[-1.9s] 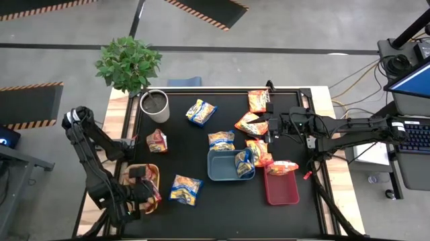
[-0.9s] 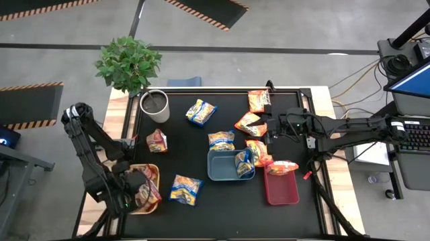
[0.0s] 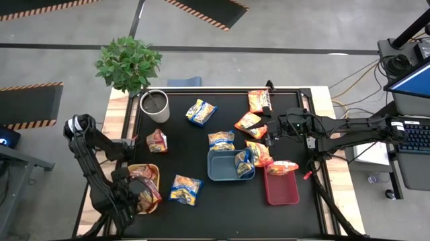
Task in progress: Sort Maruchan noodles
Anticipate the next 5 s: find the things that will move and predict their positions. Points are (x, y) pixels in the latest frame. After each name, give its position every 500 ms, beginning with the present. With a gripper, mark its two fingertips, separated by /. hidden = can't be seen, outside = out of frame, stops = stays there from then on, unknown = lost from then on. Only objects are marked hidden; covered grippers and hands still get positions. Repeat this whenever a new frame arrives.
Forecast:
yellow plastic bin: (141, 189) (141, 188) (140, 185) (140, 179) stops
pink noodle packet: (148, 195) (146, 193) (144, 190) (142, 188) stops
pink noodle packet: (141, 175) (141, 173) (140, 170) (140, 166) stops
left gripper: (145, 185)/(142, 200) (145, 184)/(142, 196) (143, 181)/(140, 192) (140, 180)/(137, 189) (140, 191)/(138, 196) (140, 198)/(138, 203) (162, 193)/(161, 199) (198, 170)/(196, 175) (192, 135)/(193, 137) (185, 113)/(186, 116) (184, 113)/(185, 116)
right gripper: (247, 128)/(247, 130) (247, 128)/(247, 130) (247, 128)/(247, 130) (247, 128)/(247, 130) (246, 128)/(246, 130) (246, 128)/(246, 130) (246, 128)/(246, 130) (243, 129)/(243, 131) (226, 123)/(228, 133) (208, 111)/(212, 122) (196, 108)/(199, 122)

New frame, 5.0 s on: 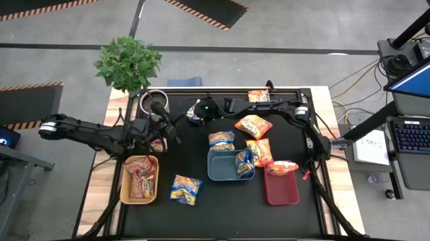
blue noodle packet: (201, 112) (200, 112) (200, 112) (201, 116) (203, 124) (204, 135) (206, 146) stops
blue plastic bin: (231, 165) (231, 165) (231, 165) (231, 165) (231, 165) (231, 166) (235, 176) stops
blue noodle packet: (221, 142) (221, 142) (221, 142) (221, 142) (221, 142) (222, 143) (229, 151) stops
blue noodle packet: (245, 163) (245, 163) (245, 163) (245, 163) (245, 163) (245, 164) (247, 172) stops
left gripper: (184, 113)/(185, 116) (183, 113)/(184, 116) (182, 114)/(184, 116) (183, 114)/(185, 117) (188, 114)/(189, 117) (191, 114)/(192, 117) (191, 114)/(200, 122) (189, 125)/(193, 131) (191, 124)/(193, 135) (195, 129)/(196, 144) (201, 136)/(200, 154)
right gripper: (196, 108)/(199, 122) (195, 107)/(198, 121) (196, 110)/(198, 121) (197, 115)/(200, 121) (199, 120)/(203, 125) (201, 134)/(206, 137) (205, 134)/(218, 137) (213, 116)/(222, 119) (213, 114)/(223, 118) (212, 120)/(222, 124) (211, 131)/(220, 136)

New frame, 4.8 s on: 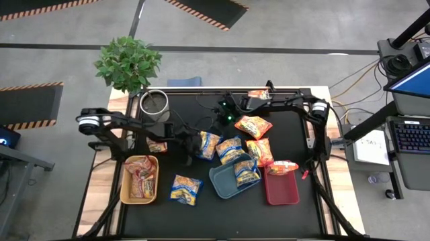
blue noodle packet: (207, 145) (206, 146) (205, 147) (204, 147) (204, 147) (209, 142) (217, 133) (230, 145) (236, 162) (237, 167) (234, 171)
left gripper: (200, 136)/(200, 153) (201, 137)/(201, 155) (202, 138)/(202, 156) (202, 139)/(202, 157) (201, 138)/(201, 157) (198, 136)/(198, 150) (193, 133)/(193, 138) (199, 131)/(199, 134) (202, 132)/(202, 135) (203, 136)/(203, 138) (203, 138)/(203, 141)
right gripper: (212, 128)/(221, 133) (209, 136)/(219, 140) (206, 141)/(213, 145) (205, 142)/(209, 145) (205, 143)/(208, 145) (210, 139)/(213, 141) (219, 132)/(221, 135) (232, 142)/(233, 146) (237, 160)/(238, 164) (236, 165)/(238, 169) (235, 167)/(237, 173)

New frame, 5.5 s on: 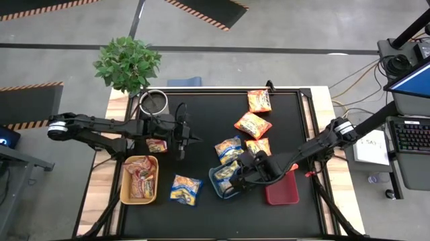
orange noodle packet: (253, 125) (253, 125) (251, 125) (246, 125) (240, 124) stops
left gripper: (203, 139)/(203, 141) (204, 140)/(204, 143) (205, 141)/(205, 144) (208, 139)/(208, 142) (210, 137)/(210, 140) (213, 127)/(213, 129) (223, 120)/(223, 123) (236, 122)/(235, 128) (235, 121)/(233, 131) (233, 121)/(231, 131) (231, 120)/(229, 130)
right gripper: (234, 167)/(235, 180) (236, 152)/(238, 164) (237, 139)/(240, 149) (235, 132)/(239, 139) (233, 125)/(237, 129) (238, 121)/(243, 126) (242, 119)/(247, 125) (246, 115)/(250, 122) (250, 111)/(254, 118) (250, 111)/(254, 118) (240, 118)/(245, 125)

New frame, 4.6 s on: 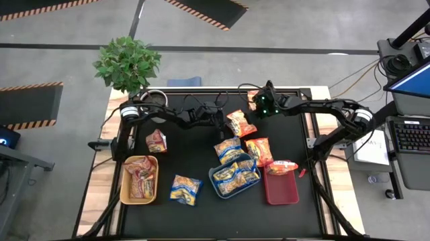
left gripper: (232, 120)/(230, 131) (230, 120)/(229, 130) (230, 121)/(229, 129) (227, 117)/(224, 127) (215, 114)/(214, 119) (213, 118)/(213, 123) (221, 122)/(218, 132) (227, 124)/(226, 139) (229, 125)/(228, 137) stops
right gripper: (250, 111)/(254, 118) (238, 120)/(243, 127) (235, 121)/(239, 125) (234, 120)/(237, 123) (235, 115)/(236, 117) (239, 120)/(239, 123) (241, 128)/(241, 131) (238, 129)/(238, 132) (237, 129)/(237, 132) (239, 129)/(239, 133) (240, 129)/(240, 135)

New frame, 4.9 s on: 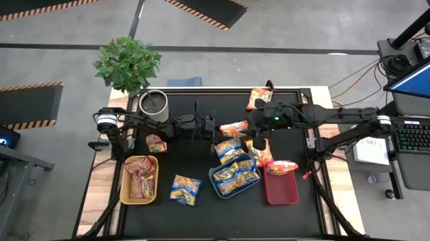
orange noodle packet: (234, 129) (235, 130) (235, 131) (243, 133) (257, 149) (267, 177) (275, 180) (281, 180) (282, 177) stops
red plastic bin: (281, 183) (281, 183) (281, 183) (281, 183) (281, 183) (281, 183) (283, 181) (284, 178) stops
left gripper: (228, 127)/(228, 138) (227, 127)/(227, 138) (227, 127)/(227, 138) (230, 128)/(228, 141) (231, 127)/(229, 142) (230, 127)/(229, 141) (232, 133)/(228, 147) (232, 137)/(227, 151) stops
right gripper: (240, 129)/(241, 135) (238, 130)/(240, 135) (237, 130)/(239, 135) (245, 131)/(247, 135) (260, 146)/(262, 150) (271, 176)/(272, 179) (278, 179)/(280, 182) (284, 179)/(286, 182) (286, 176)/(288, 180) stops

